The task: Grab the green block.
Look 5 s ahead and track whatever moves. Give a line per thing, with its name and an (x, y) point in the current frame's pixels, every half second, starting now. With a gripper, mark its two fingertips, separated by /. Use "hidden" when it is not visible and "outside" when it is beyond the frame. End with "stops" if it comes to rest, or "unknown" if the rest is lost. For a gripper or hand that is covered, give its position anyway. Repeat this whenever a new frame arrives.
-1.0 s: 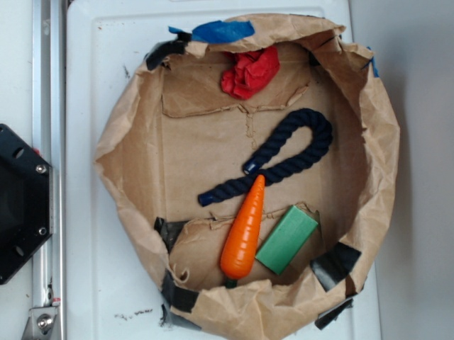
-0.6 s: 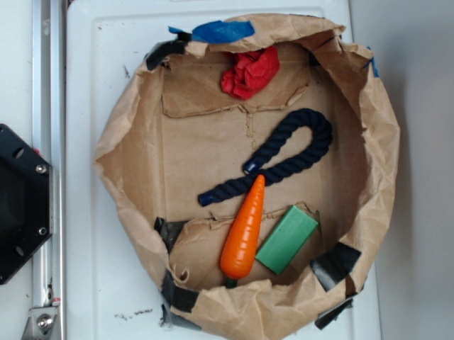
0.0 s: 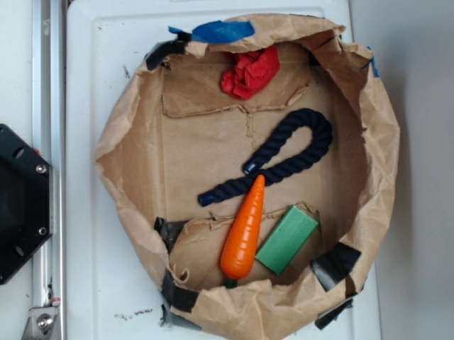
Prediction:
green block: (287, 239) (287, 239) (287, 239) (287, 239) (287, 239) (287, 239) (286, 238) (284, 238) (282, 239) (243, 206) (215, 157)
orange toy carrot: (244, 231) (244, 231) (244, 231) (244, 231) (244, 231) (244, 231) (244, 230) (242, 230) (239, 231) (215, 240) (258, 249)
dark blue rope: (278, 156) (278, 156) (278, 156) (278, 156) (278, 156) (278, 156) (278, 156) (278, 156) (278, 156) (276, 142) (274, 132)
black robot gripper: outside (158, 257)/(163, 145) (223, 248)/(231, 145) (241, 245)/(250, 151) (278, 237)/(285, 157) (294, 249)/(304, 178) (304, 260)/(314, 195) (304, 262)/(304, 203) (302, 259)/(291, 209) (264, 216)/(240, 183) (239, 169)/(214, 132)

